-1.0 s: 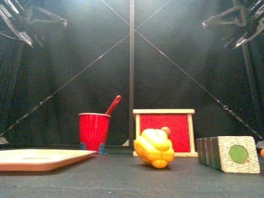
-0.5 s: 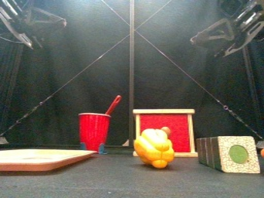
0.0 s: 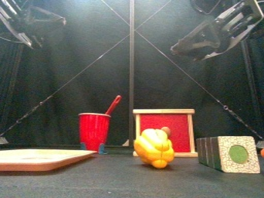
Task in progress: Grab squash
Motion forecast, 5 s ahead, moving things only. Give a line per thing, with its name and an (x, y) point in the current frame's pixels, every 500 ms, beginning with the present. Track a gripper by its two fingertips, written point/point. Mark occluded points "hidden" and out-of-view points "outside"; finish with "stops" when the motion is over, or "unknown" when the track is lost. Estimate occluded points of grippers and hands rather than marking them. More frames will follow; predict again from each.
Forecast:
yellow squash: (154, 148) (154, 148) (154, 148) (154, 148) (154, 148) (154, 148) (154, 148) (154, 148) (153, 148) (151, 148) (149, 148)
left gripper: (64, 20)/(64, 24) (63, 24)/(64, 27) (58, 23)/(59, 26) (57, 23)/(57, 26) (56, 24)/(57, 27) (56, 25)/(57, 28) (56, 25)/(57, 28) (55, 28)/(56, 31) stops
right gripper: (172, 49)/(172, 52) (156, 77)/(157, 79) (150, 75)/(151, 77) (150, 77)/(151, 79) (150, 90)/(150, 90) (151, 98)/(149, 97) (157, 109)/(155, 108) (161, 127)/(156, 124) (160, 145)/(155, 137) (158, 154)/(154, 145) (155, 155)/(152, 146)

